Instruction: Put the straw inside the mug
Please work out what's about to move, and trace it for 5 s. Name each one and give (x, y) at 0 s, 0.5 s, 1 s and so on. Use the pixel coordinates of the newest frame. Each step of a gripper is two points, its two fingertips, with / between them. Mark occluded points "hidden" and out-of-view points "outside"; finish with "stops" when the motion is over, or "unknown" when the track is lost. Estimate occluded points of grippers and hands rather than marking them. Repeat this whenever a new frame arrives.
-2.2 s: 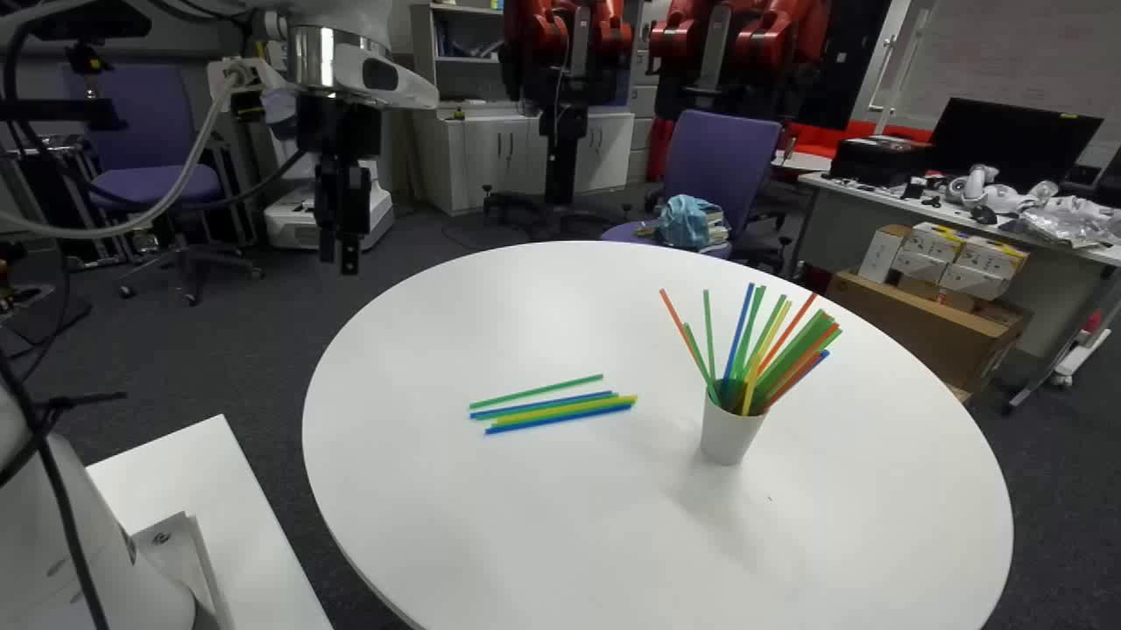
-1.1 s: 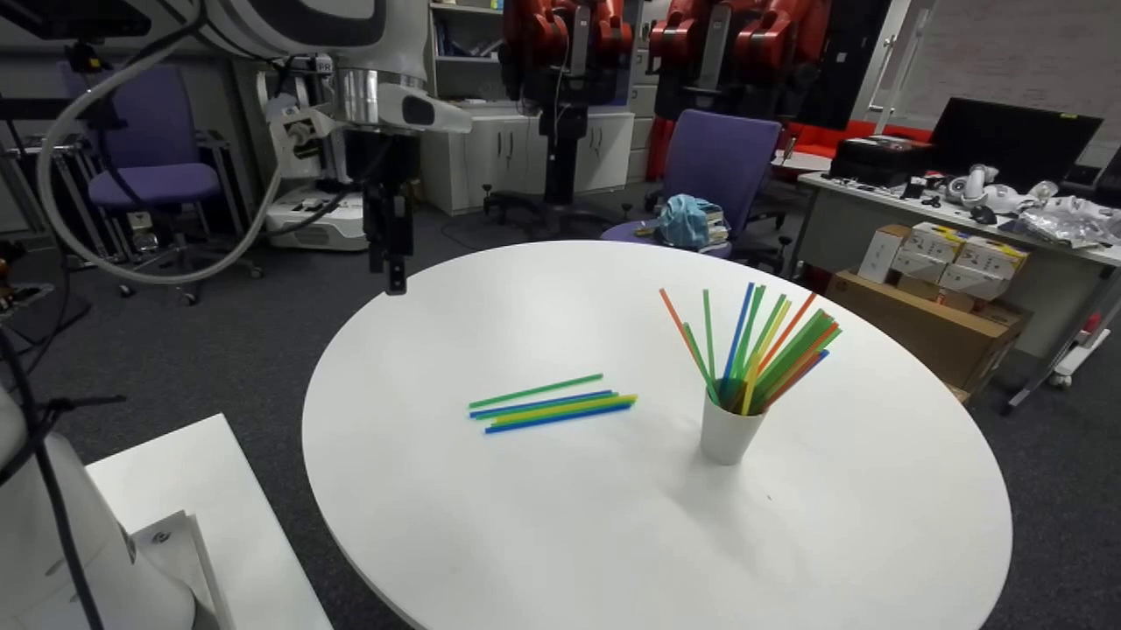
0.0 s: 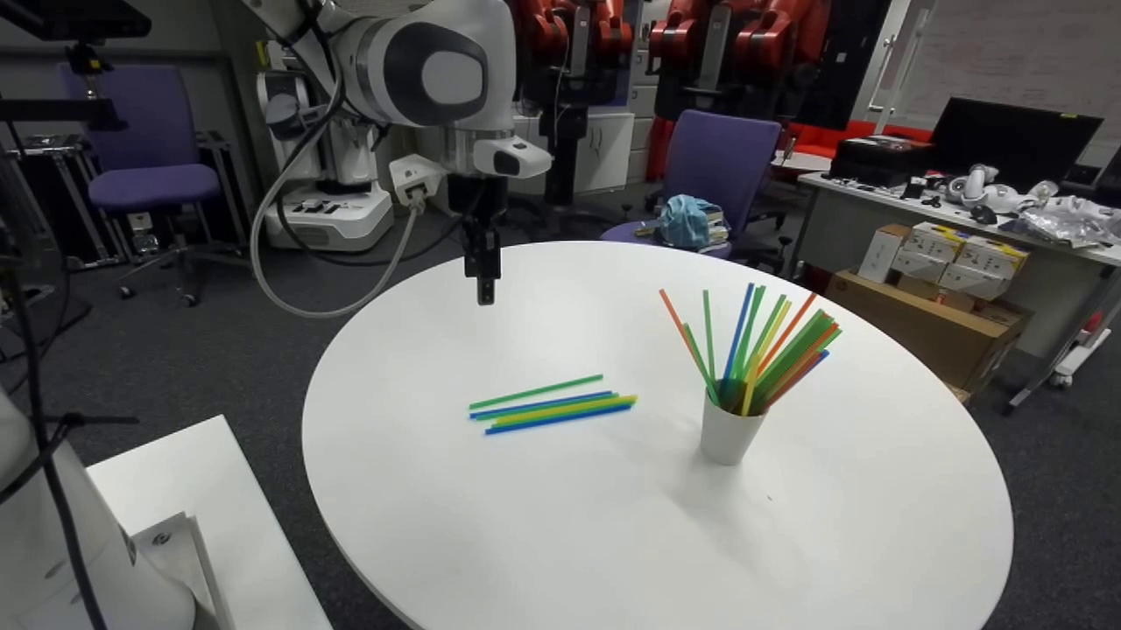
green straw: (536, 390) (536, 390) (536, 390) (536, 390) (536, 390) (536, 390) (536, 390) (536, 390) (536, 389) (534, 383) (546, 365)
gripper: (489, 303)/(475, 278) (499, 305)/(487, 280) (526, 325)/(516, 299) (544, 335)/(533, 310) (555, 343)/(544, 318) (556, 344)/(544, 319) (545, 369)/(534, 345) (552, 382)/(541, 358) (556, 386)/(544, 362) (557, 381)/(550, 365) (556, 371)/(555, 370)

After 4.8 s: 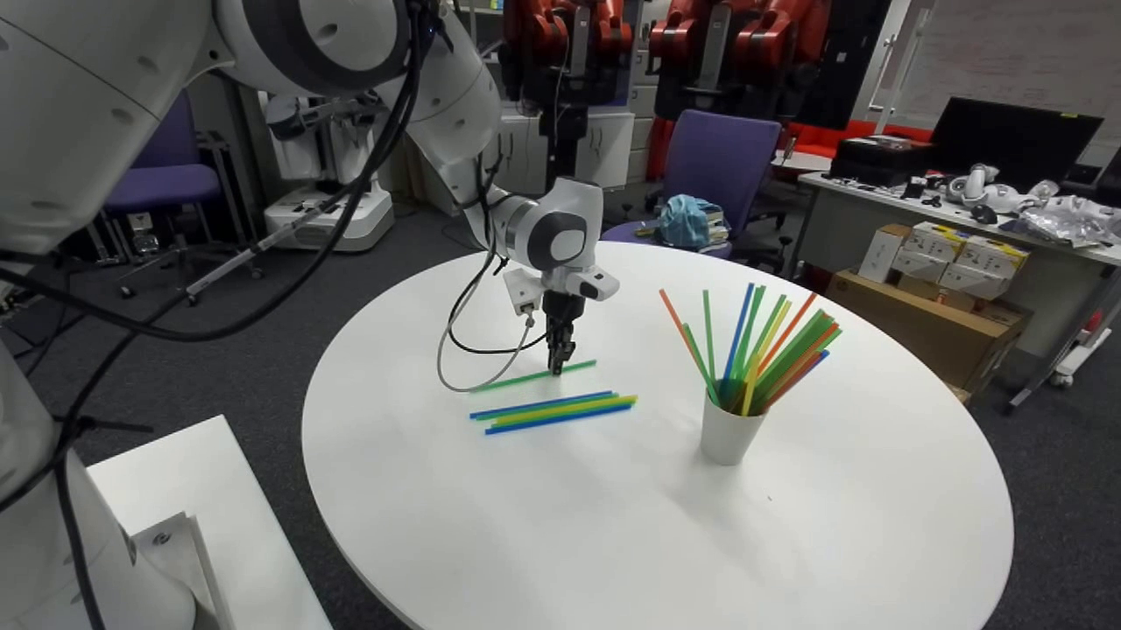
green straw: (532, 376) (567, 349) (601, 322) (641, 292) (707, 253) (779, 212) (839, 170) (819, 195) (790, 248) (779, 275) (775, 288)
gripper: (557, 375)/(553, 368) (557, 371)/(557, 370) (602, 345)/(602, 345) (660, 286)/(660, 286) (725, 252)/(725, 251) (799, 198)/(799, 198) (865, 143)/(865, 143) (834, 173)/(834, 173) (797, 234)/(797, 234) (787, 263)/(786, 263) (783, 274)/(783, 274)

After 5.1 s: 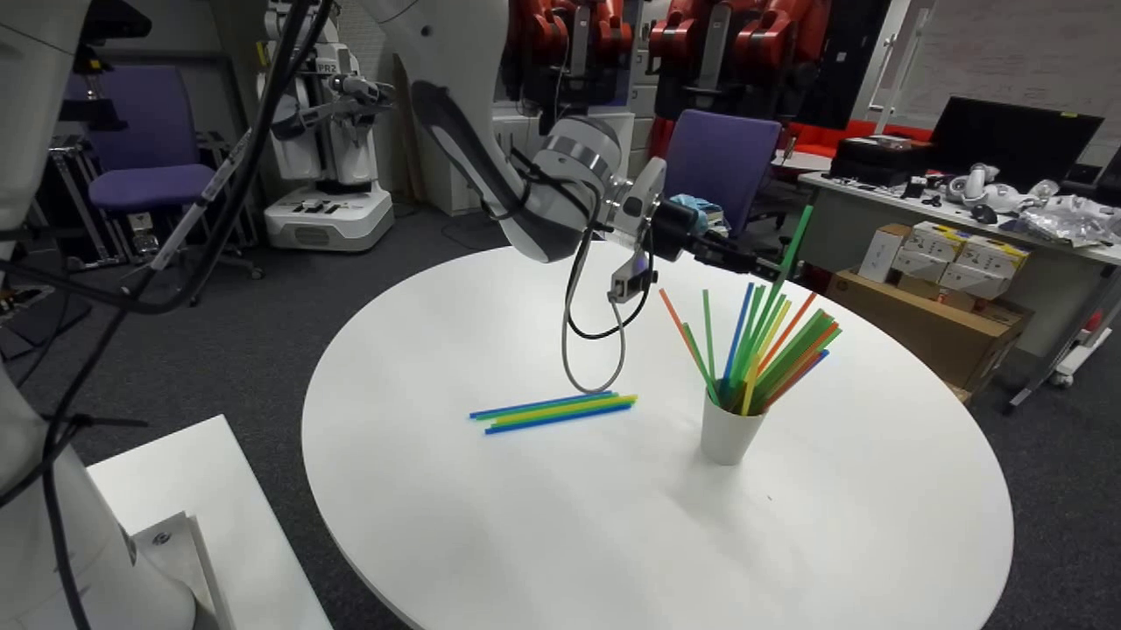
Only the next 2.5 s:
green straw: (774, 290) (753, 336) (741, 364) stops
gripper: (782, 277)/(782, 277) (774, 287)/(773, 282) (764, 287)/(763, 278) (741, 291)/(736, 274) (685, 278)/(682, 256) (610, 281)/(608, 258)

